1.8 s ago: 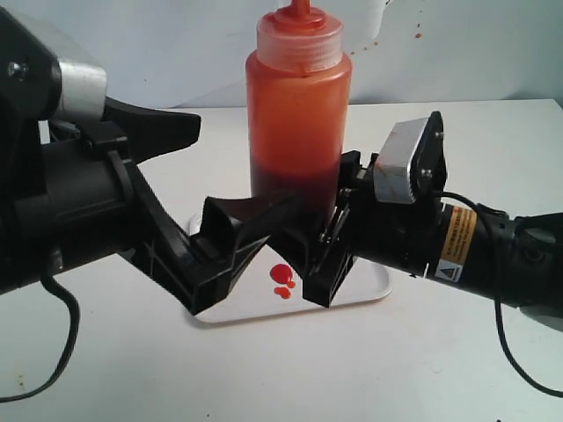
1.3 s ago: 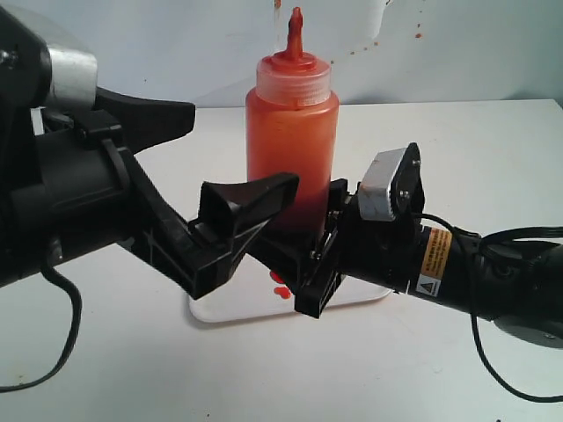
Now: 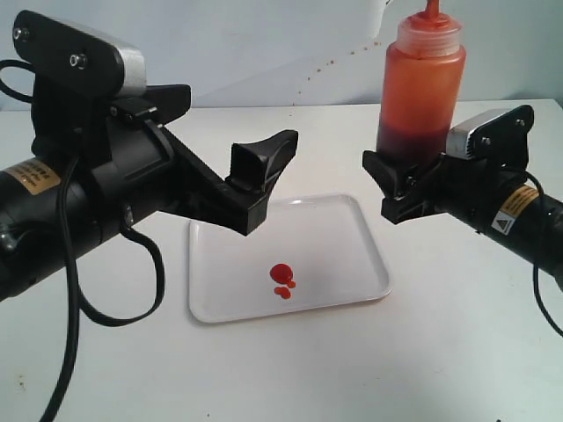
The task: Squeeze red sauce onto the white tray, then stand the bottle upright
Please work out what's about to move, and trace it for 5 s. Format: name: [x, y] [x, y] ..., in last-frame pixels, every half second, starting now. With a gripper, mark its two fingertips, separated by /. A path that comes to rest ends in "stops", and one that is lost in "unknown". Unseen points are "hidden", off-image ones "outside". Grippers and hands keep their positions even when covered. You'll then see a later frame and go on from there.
red sauce squeeze bottle: [419, 99] [451, 99] [446, 130] [420, 130] [406, 148] [405, 151] [402, 152] [403, 151] [403, 151] [403, 151] [399, 155]
robot's left gripper: [196, 98]/[295, 142] [240, 131]/[243, 133] [279, 252]/[279, 252] [275, 263]/[275, 263] [275, 263]/[275, 264] [275, 263]/[275, 264] [281, 197]/[282, 198] [350, 122]/[351, 123] [347, 73]/[396, 91] [373, 100]/[417, 109] [384, 102]/[429, 112]
robot's right gripper: [366, 156]/[408, 136] [406, 150]/[452, 132] [400, 182]/[442, 169] [379, 164]/[416, 148] [381, 186]/[415, 170] [377, 190]/[411, 172] [373, 193]/[406, 174] [372, 192]/[405, 175] [372, 193]/[404, 176] [371, 193]/[404, 176] [367, 196]/[399, 178]

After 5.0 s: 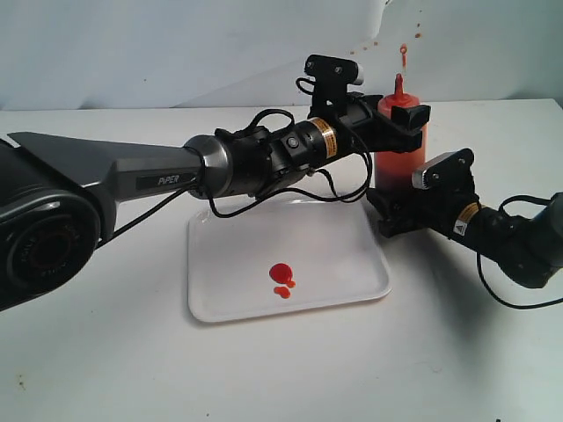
red sauce squeeze bottle: [399, 155] [399, 156] [404, 159] [407, 161] stops
robot's left gripper: [384, 102]/[429, 112] [389, 106]/[425, 116] [398, 106]/[433, 120] [403, 108]/[437, 124] [403, 108]/[438, 124] [398, 108]/[442, 128] [390, 104]/[448, 130] [396, 102]/[451, 137] [346, 91]/[388, 99] [279, 56]/[290, 50] outside
robot's right gripper: [367, 196]/[399, 178] [367, 197]/[398, 178] [363, 201]/[400, 179] [363, 198]/[410, 173] [411, 218]/[452, 205] [518, 187]/[518, 187] [561, 171]/[561, 171] outside outside outside outside

